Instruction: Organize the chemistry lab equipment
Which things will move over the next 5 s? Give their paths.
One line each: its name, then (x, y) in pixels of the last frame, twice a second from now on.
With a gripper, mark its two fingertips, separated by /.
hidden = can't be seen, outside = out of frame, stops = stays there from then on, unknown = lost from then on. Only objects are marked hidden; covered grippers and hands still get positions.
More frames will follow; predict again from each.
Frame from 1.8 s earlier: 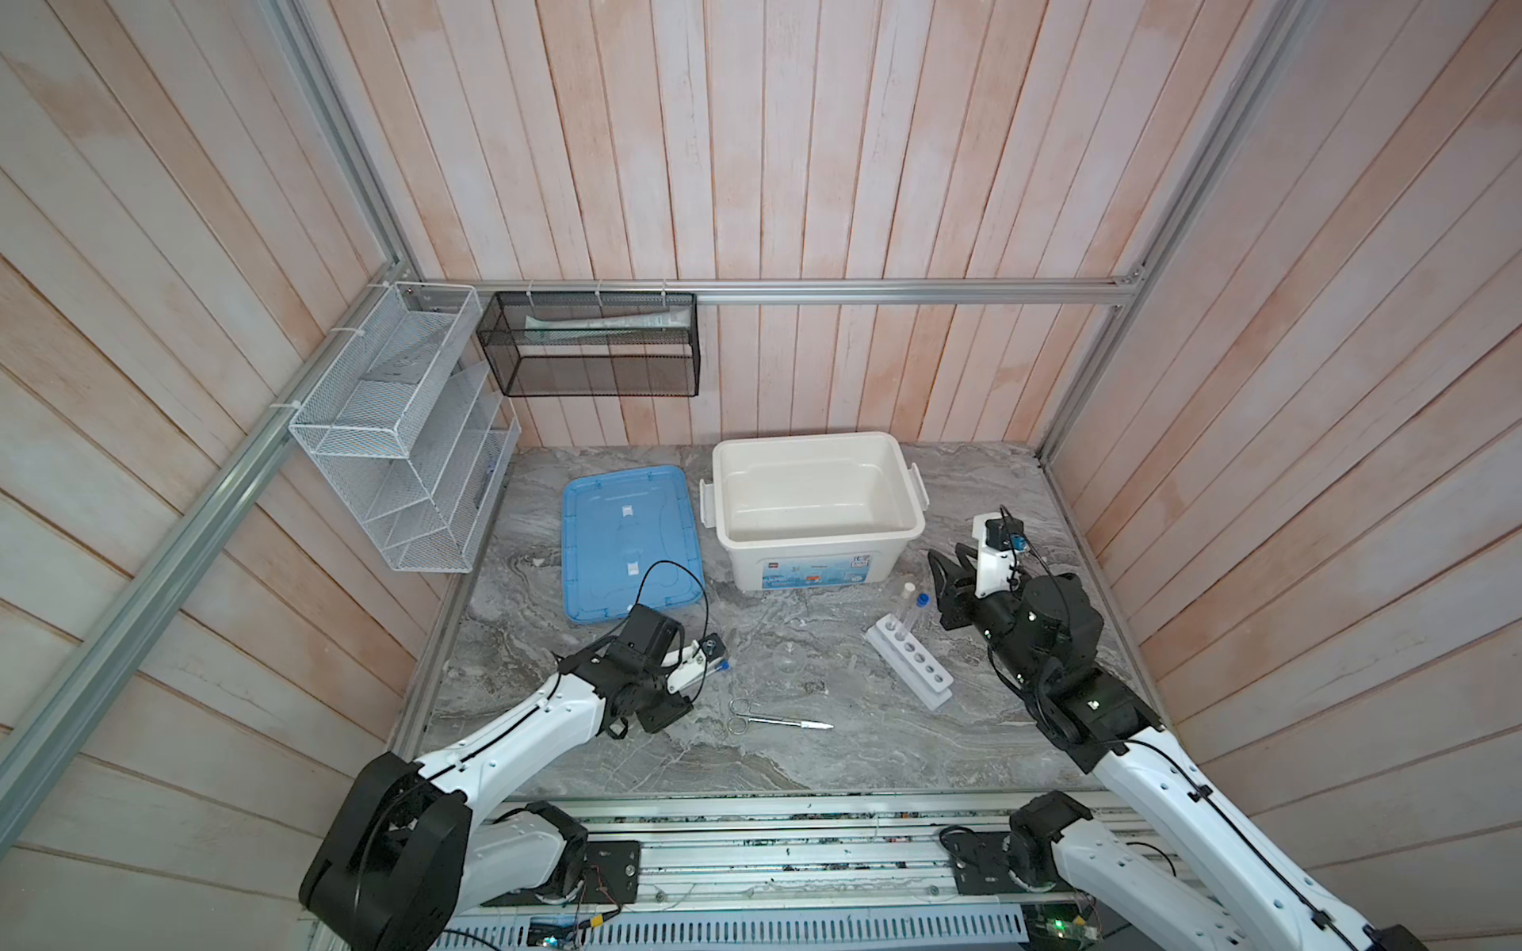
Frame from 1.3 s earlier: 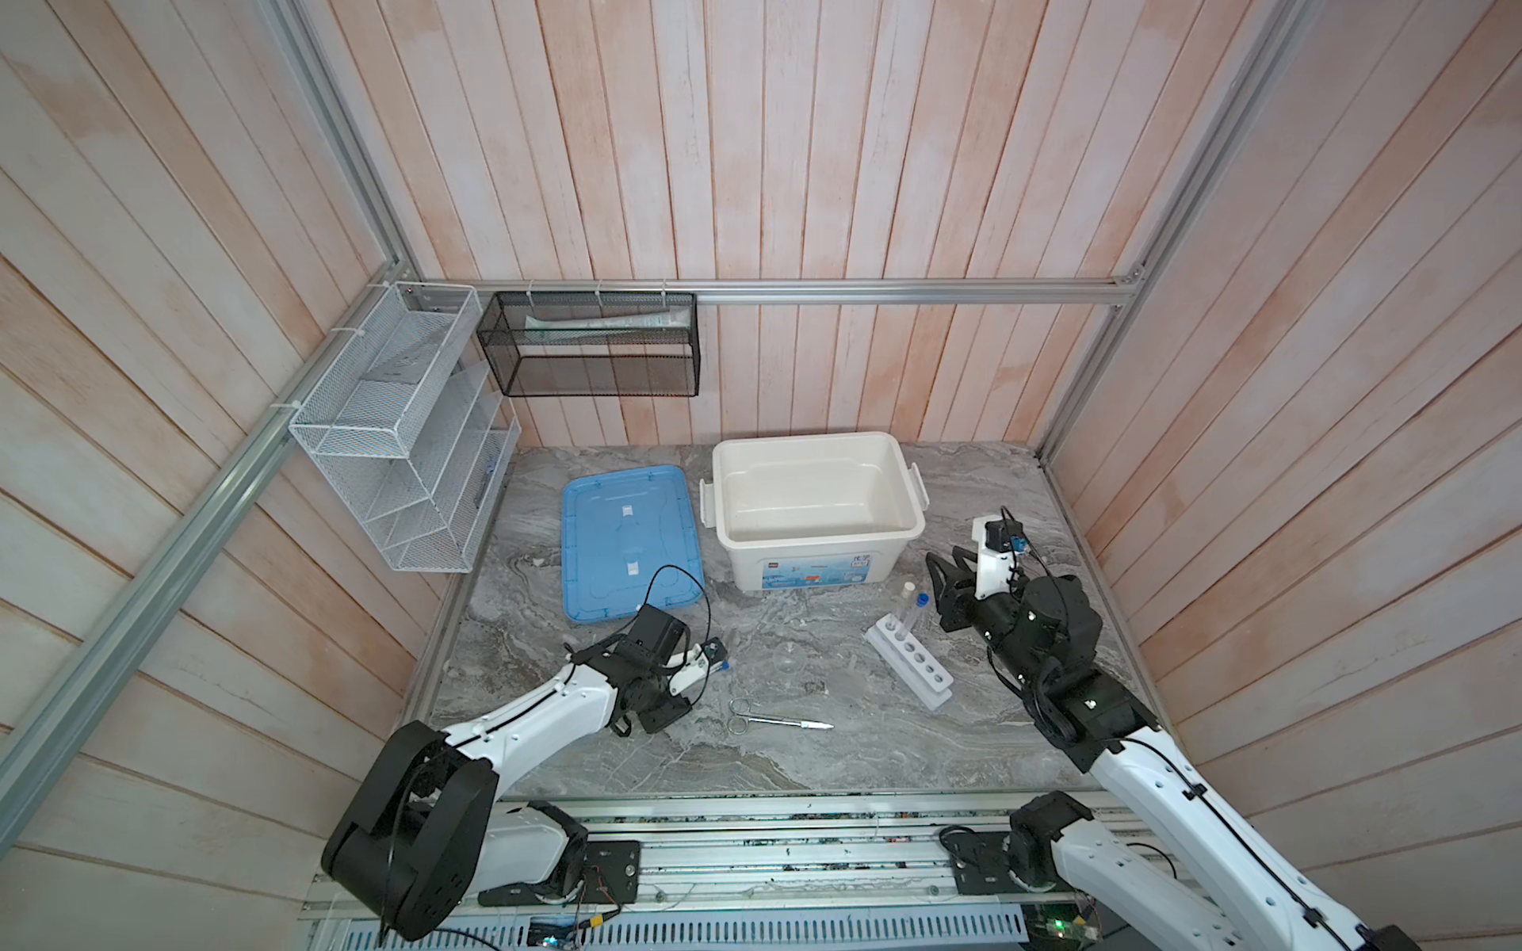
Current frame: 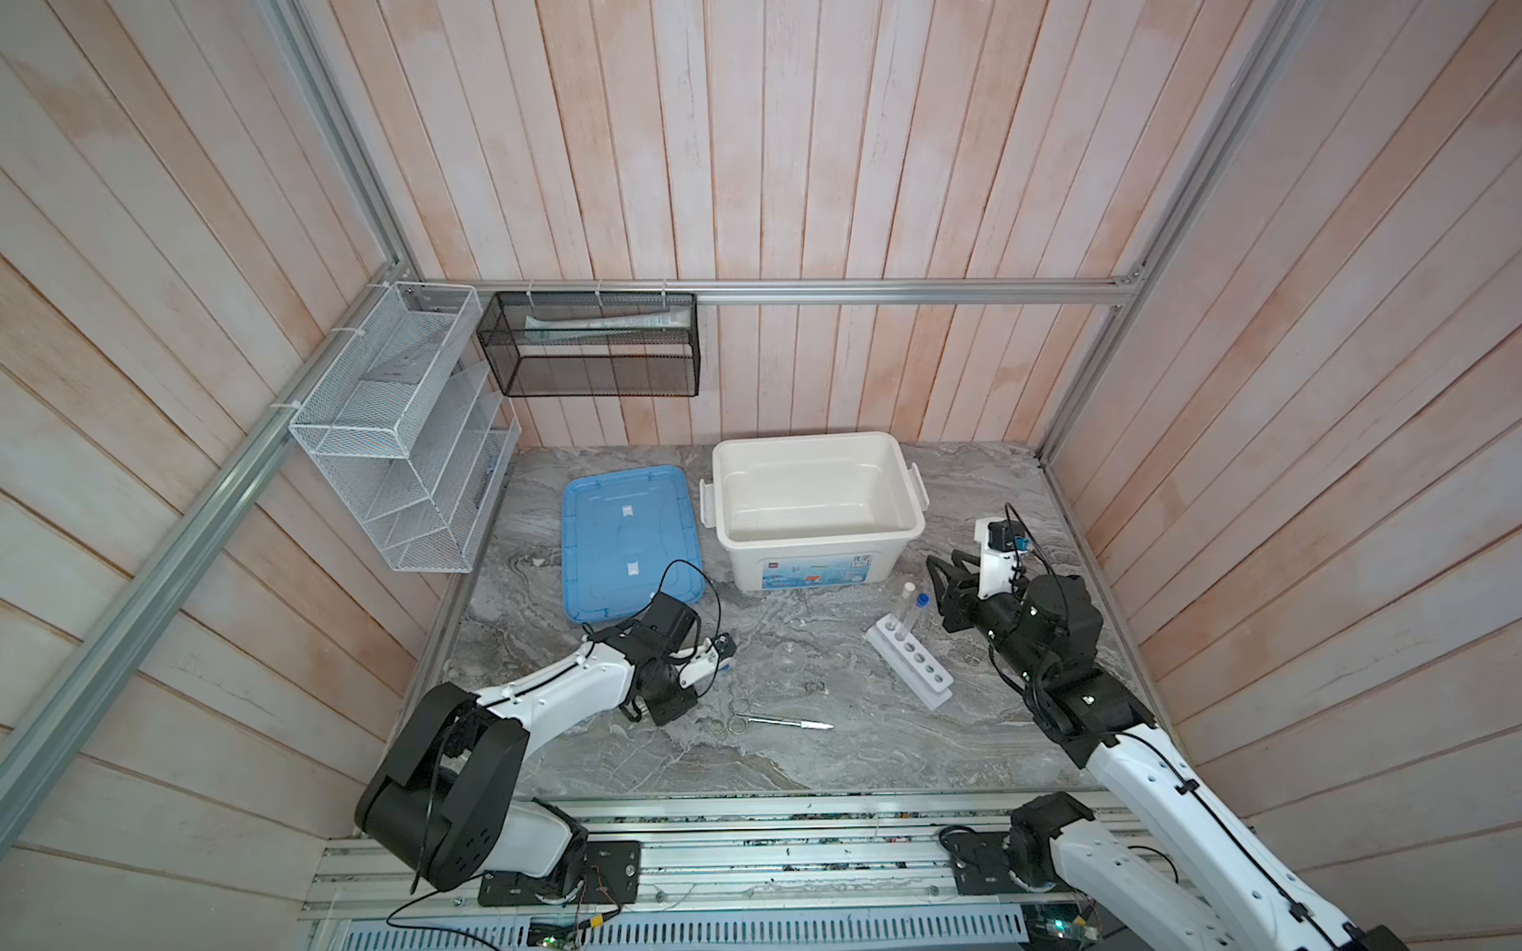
blue-capped test tube: (706, 680) (706, 680) (709, 680) (706, 642) (721, 590) (740, 585) (744, 589) (745, 590) (756, 590) (815, 595) (913, 617)
left gripper: (692, 685)/(699, 694) (694, 685)/(701, 694) (697, 685)/(704, 694) (692, 649)/(699, 659) (711, 599)/(721, 609) (733, 594)/(744, 602) (738, 592)/(750, 607) (740, 592)/(752, 609) (736, 588)/(752, 609) (720, 576)/(743, 594) (706, 559)/(730, 573)
right gripper: (925, 556)/(954, 549) (928, 559)/(956, 552) (930, 556)/(958, 552) (930, 549)/(958, 542) (873, 544)/(897, 530) (794, 578)/(816, 554) (765, 578)/(782, 552) (749, 577)/(762, 560) (758, 573)/(768, 564) (815, 572)/(825, 565) (907, 596)/(919, 591)

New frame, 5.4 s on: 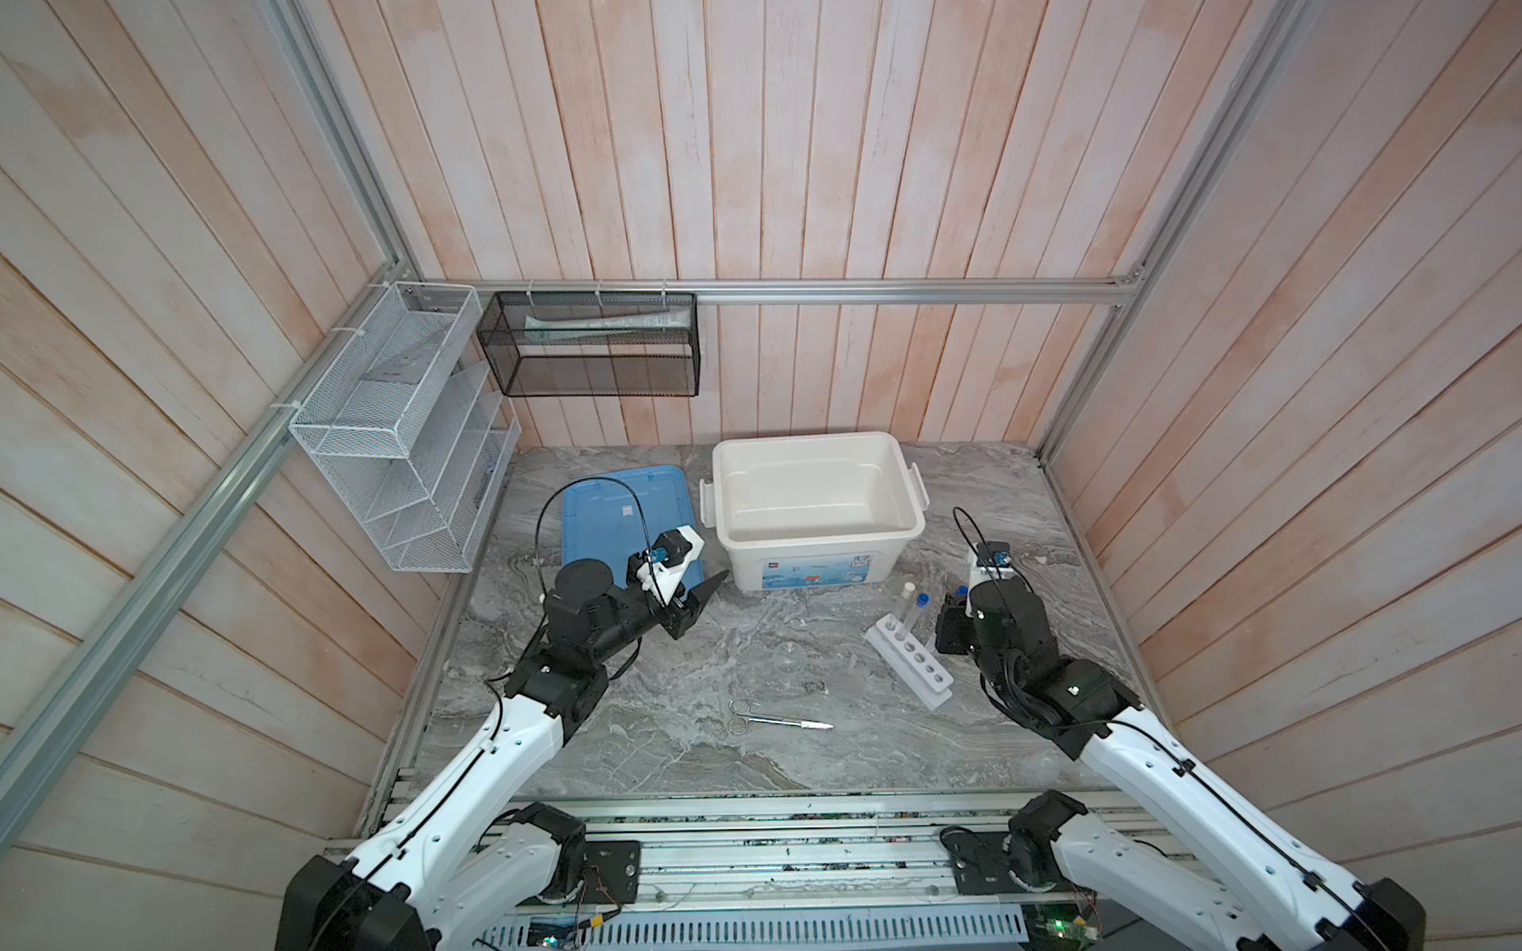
left gripper: (706, 559)/(730, 573) (706, 559)/(730, 573) (706, 559)/(730, 573) (706, 559)/(730, 573) (706, 559)/(730, 573) (706, 559)/(730, 573) (706, 559)/(730, 573) (707, 560)/(731, 574) (724, 576)/(747, 591) (750, 605)/(772, 620) (770, 625)/(792, 639)
right gripper: (942, 602)/(954, 597) (937, 587)/(949, 582) (930, 594)/(944, 590) (930, 598)/(944, 594) (930, 602)/(944, 598) (924, 609)/(939, 604) (917, 613)/(932, 609) (916, 612)/(933, 608) (916, 595)/(938, 593) (920, 563)/(945, 561) (924, 547)/(950, 544)

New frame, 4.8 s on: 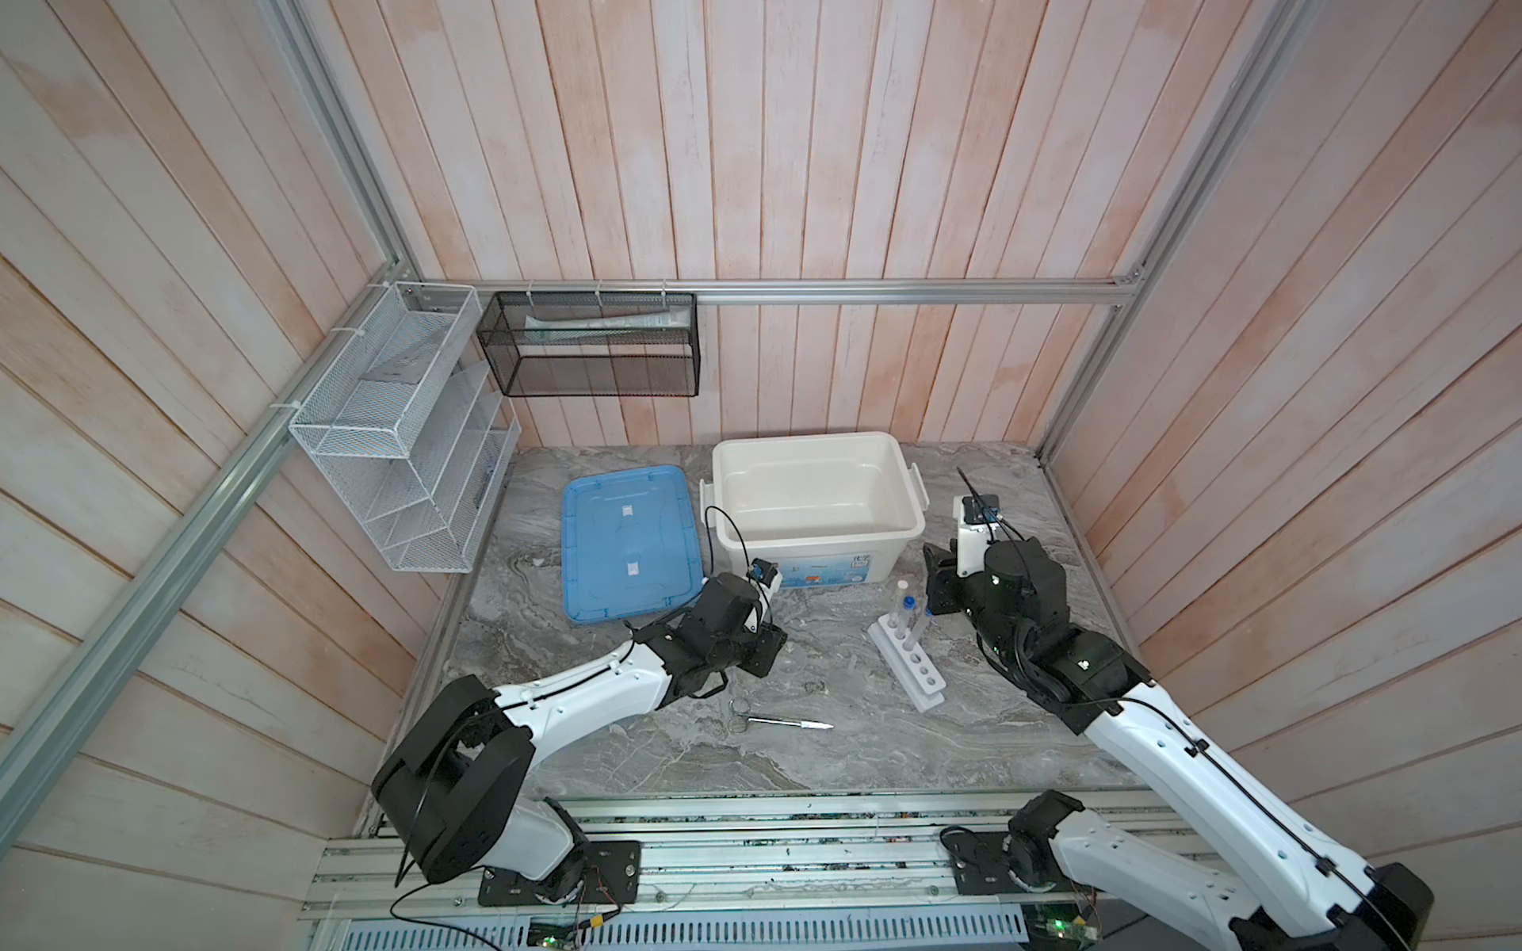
clear glass flask: (787, 647) (787, 647) (789, 648) (792, 651) (790, 599) (788, 544) (782, 475) (782, 467) (783, 493) (786, 514) (788, 526)
left gripper: (766, 623)/(787, 637) (775, 631)/(797, 644) (782, 639)/(802, 650) (787, 644)/(804, 651) (783, 588)/(800, 595) (778, 528)/(795, 535) (774, 457)/(790, 464) (776, 451)/(791, 458) (779, 480)/(793, 487) (782, 503)/(796, 510) (786, 516)/(800, 523)

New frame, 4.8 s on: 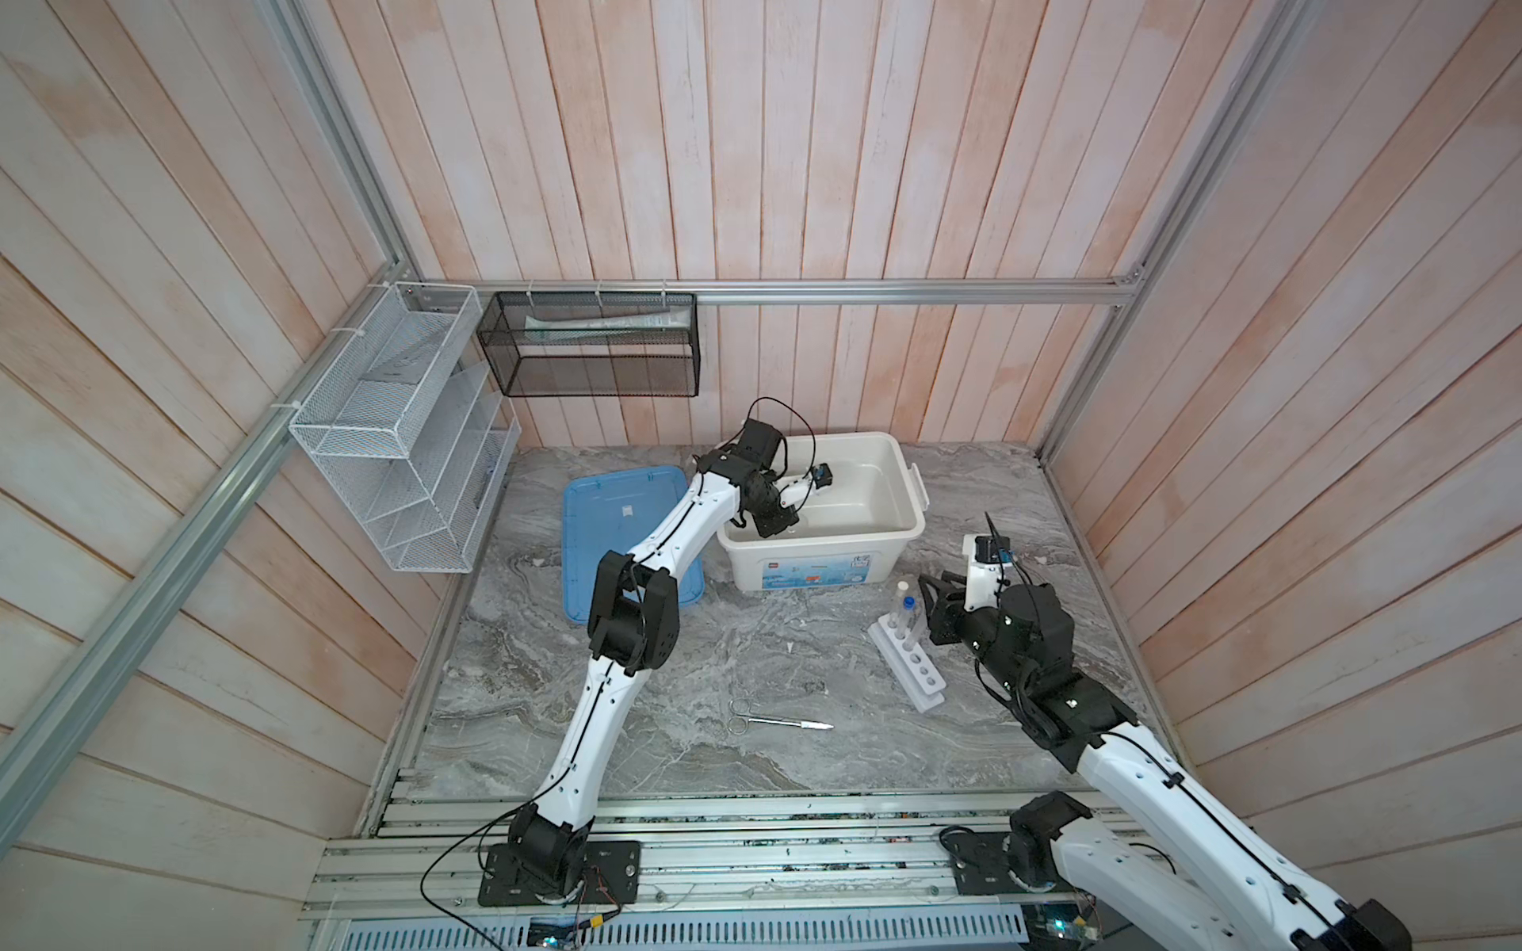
clear plastic beaker: (832, 675) (832, 675) (832, 675) (832, 675) (832, 675) (832, 675) (832, 675) (832, 675) (836, 675) (830, 663) (827, 568)
left gripper: (785, 511)/(799, 518) (787, 523)/(801, 530) (786, 524)/(805, 532) (774, 517)/(798, 525) (731, 501)/(754, 502) (687, 485)/(711, 478) (649, 509)/(671, 497) stops
right gripper: (918, 575)/(944, 571) (918, 573)/(944, 568) (918, 576)/(944, 571) (913, 582)/(939, 576) (887, 602)/(913, 594) (861, 623)/(887, 611) (844, 654)/(866, 642) (840, 656)/(859, 647) (843, 654)/(857, 647) (837, 640)/(849, 635) (827, 540)/(839, 535)

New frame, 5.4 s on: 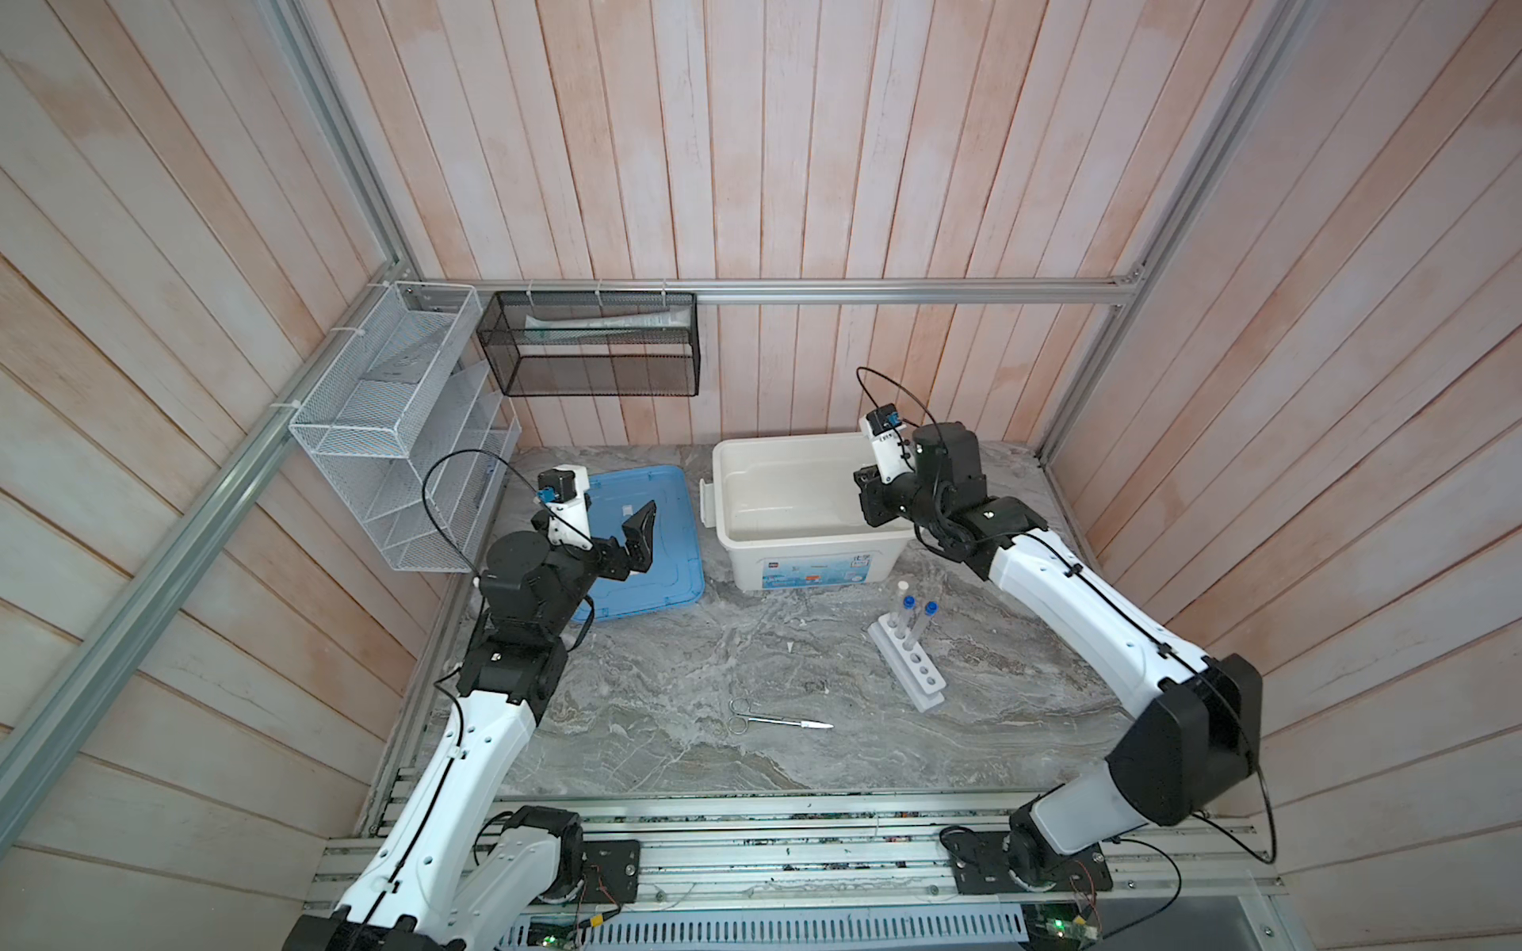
left gripper: (637, 511)/(656, 499) (640, 514)/(656, 502) (638, 516)/(654, 504) (637, 516)/(654, 504) (637, 517)/(654, 505) (637, 518)/(654, 506) (637, 518)/(654, 507) (644, 531)/(662, 521) (678, 594)/(704, 580) (699, 642)/(725, 635) (673, 611)/(697, 604)
right gripper: (854, 475)/(863, 471) (828, 466)/(837, 461) (828, 468)/(837, 463) (826, 477)/(835, 472) (824, 482)/(835, 477) (823, 484)/(836, 477) (823, 484)/(838, 474) (830, 474)/(847, 461) (863, 445)/(887, 435) (813, 663)/(832, 649) (799, 723)/(811, 708)

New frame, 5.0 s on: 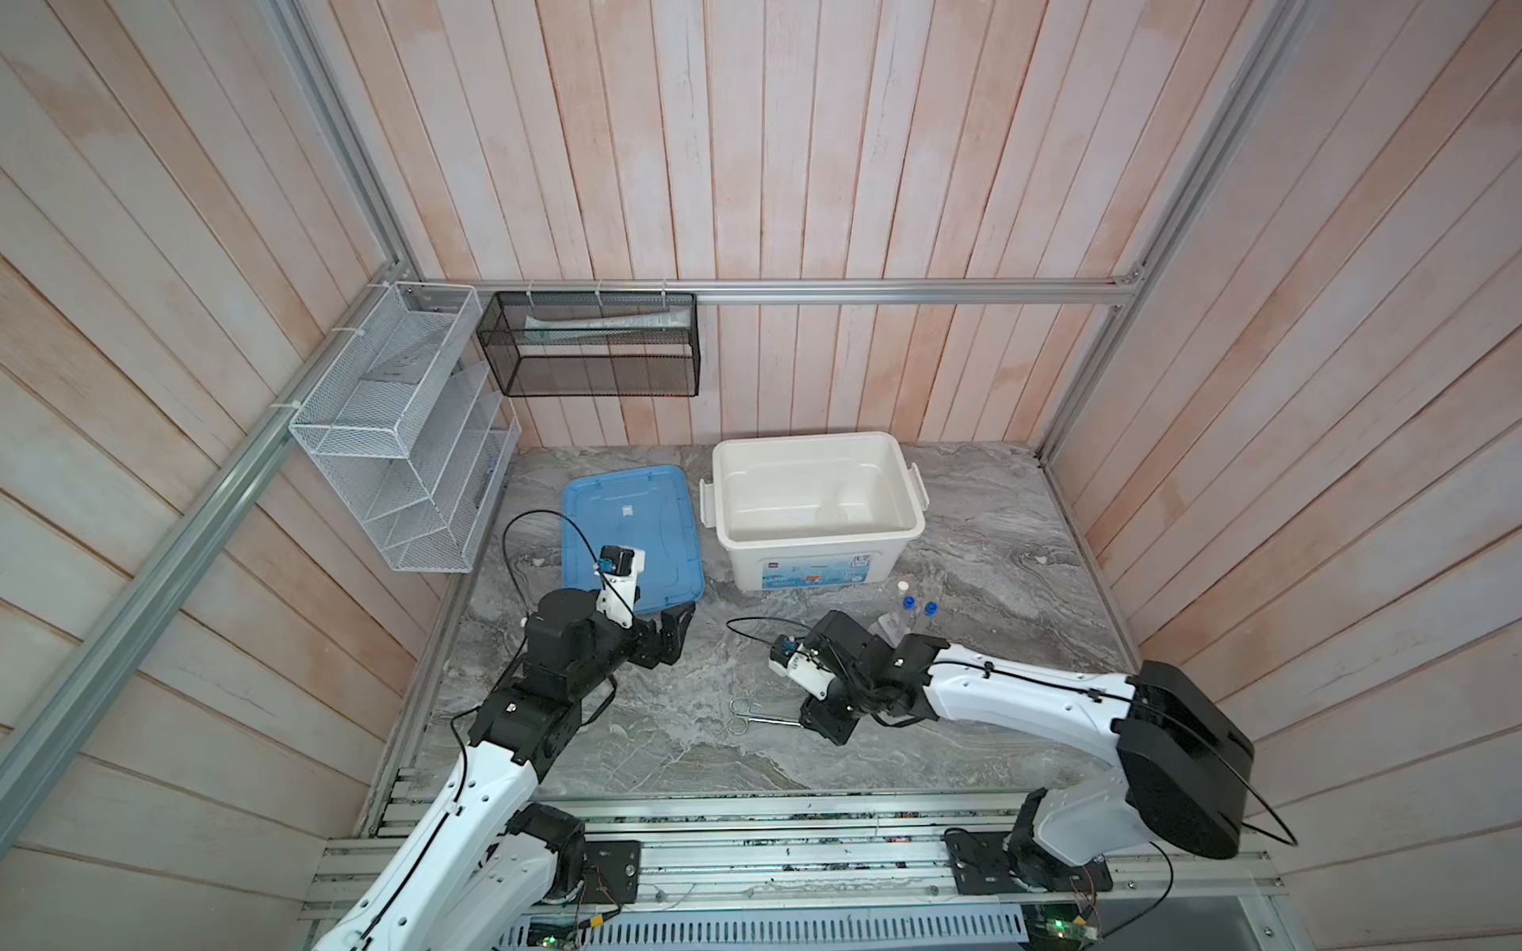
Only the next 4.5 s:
left gripper: (673, 611)/(697, 604) (676, 609)/(700, 604) (678, 608)/(704, 604) (683, 607)/(709, 605) (697, 611)/(720, 610) (706, 617)/(728, 617) (717, 628)/(738, 631) (736, 643)/(753, 650) (757, 651)/(768, 662) (760, 651)/(770, 665)

